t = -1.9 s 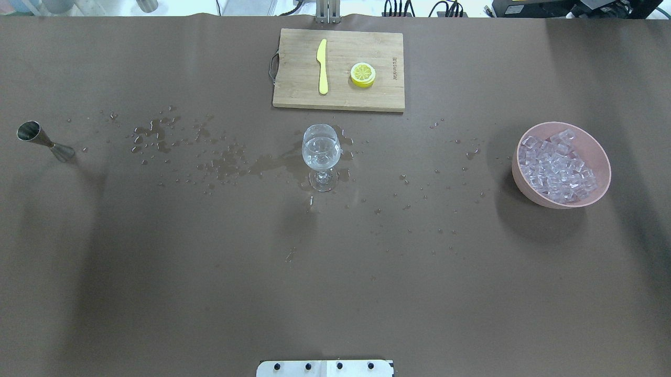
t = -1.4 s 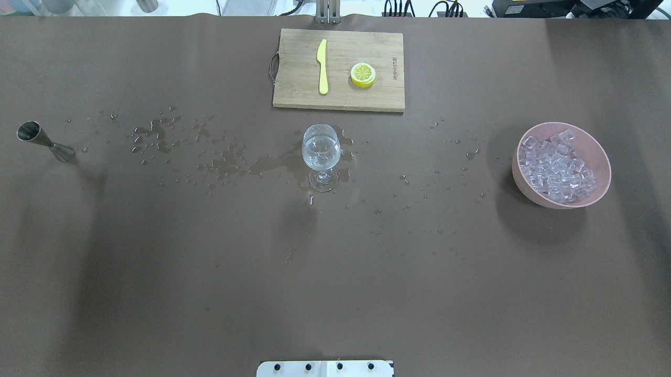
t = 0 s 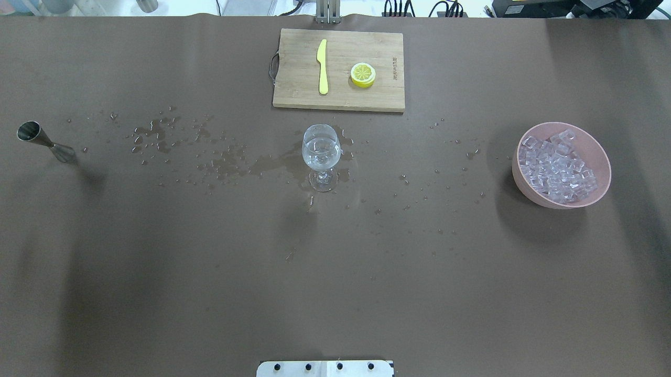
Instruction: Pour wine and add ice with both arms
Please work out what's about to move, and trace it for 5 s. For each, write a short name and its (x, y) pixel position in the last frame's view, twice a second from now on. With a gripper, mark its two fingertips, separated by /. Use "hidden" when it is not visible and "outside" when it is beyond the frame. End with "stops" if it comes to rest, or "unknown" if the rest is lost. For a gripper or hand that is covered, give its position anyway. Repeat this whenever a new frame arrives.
robot's left gripper: outside outside outside outside outside/(12, 133) outside/(30, 144) (18, 138)/(55, 147) (31, 135)/(67, 144) (40, 134)/(76, 142) (43, 135)/(76, 143) (59, 135)/(68, 137)

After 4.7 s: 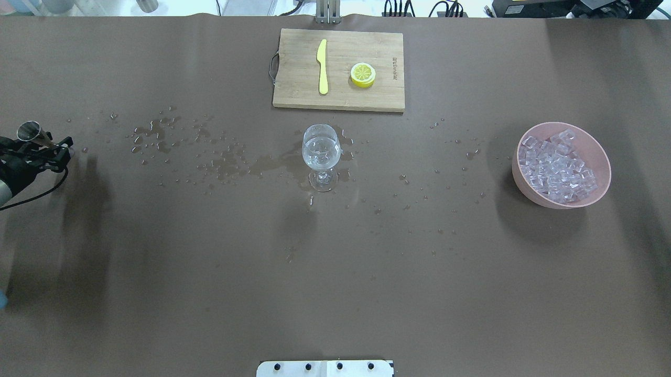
steel jigger: (47, 142) (54, 140) (88, 129) (161, 125) (233, 121) (278, 123) (287, 122) (287, 123) (285, 126) (286, 123) (287, 120)
robot's left gripper: (48, 135)/(75, 141) (63, 134)/(71, 136) (102, 120)/(109, 123) (150, 97)/(159, 100) (236, 112)/(245, 118) (269, 112)/(277, 119) (278, 111)/(284, 120) (282, 113)/(286, 123) stops

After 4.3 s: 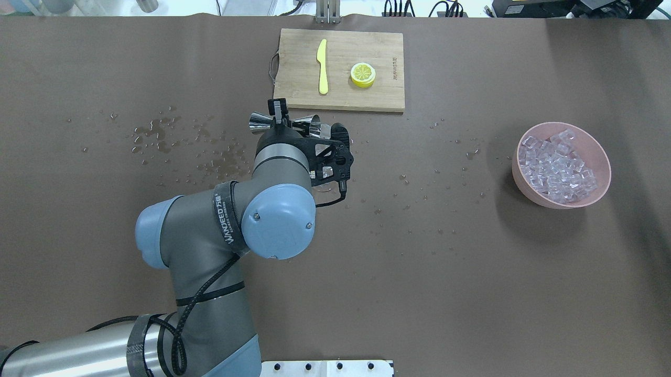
steel jigger: (285, 125) (286, 122) (288, 119) (280, 114) (265, 108) (216, 109) (144, 114) (78, 119) (67, 127) (70, 131) (73, 132)
robot's left gripper: (283, 113)/(285, 123) (285, 110)/(284, 121) (286, 109)/(284, 120) (277, 106)/(278, 116) (262, 104)/(270, 112) (214, 101)/(224, 106) (138, 99)/(147, 102) (88, 114)/(96, 116) (77, 122)/(84, 125) (76, 124)/(84, 126) (68, 120)/(96, 129)
robot's right gripper: outside outside outside outside outside (655, 125)/outside (634, 124)/(666, 120) (628, 126)/(659, 122) stops

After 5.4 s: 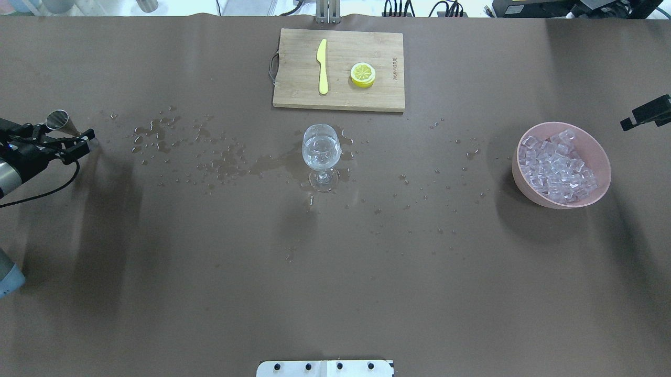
robot's left gripper: (61, 121)/(93, 132) (32, 131)/(65, 143) outside/(26, 163) outside outside outside stops
robot's right gripper: (623, 127)/(654, 122) (623, 126)/(654, 122) (621, 123)/(652, 119) (616, 119)/(648, 115) (573, 125)/(608, 120) (560, 151)/(596, 144) (546, 164)/(582, 156) (539, 162)/(572, 154) (541, 165)/(568, 159) (544, 167)/(568, 161) (547, 166)/(558, 164)

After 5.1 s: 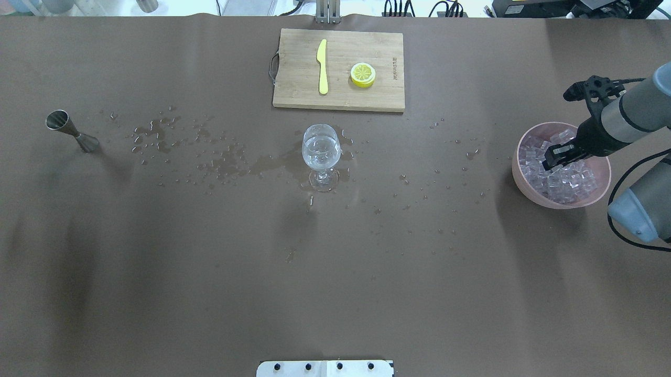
clear ice cube: (549, 168) (512, 133) (404, 108) (334, 103) (317, 111) (320, 121) (322, 132) (321, 143) (321, 151) stops
robot's right gripper: (544, 166)/(556, 164) (507, 136)/(519, 135) (398, 104)/(412, 107) (313, 98)/(328, 104) (311, 112)/(326, 117) (316, 124)/(331, 129) (313, 126)/(329, 131) (311, 125)/(332, 132) (376, 116)/(397, 123) (539, 110)/(569, 114) (654, 128)/outside

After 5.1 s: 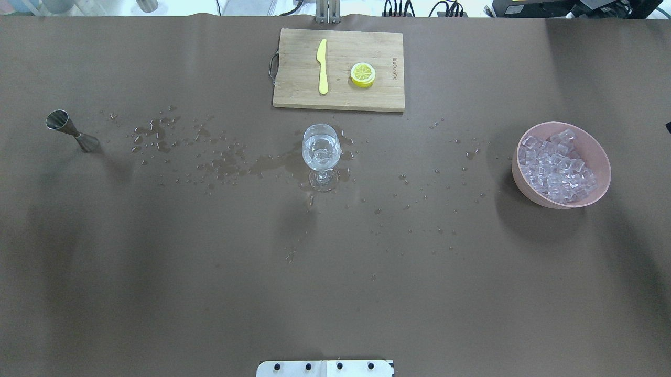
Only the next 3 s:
robot's right gripper: (670, 130)/outside outside outside outside outside outside outside

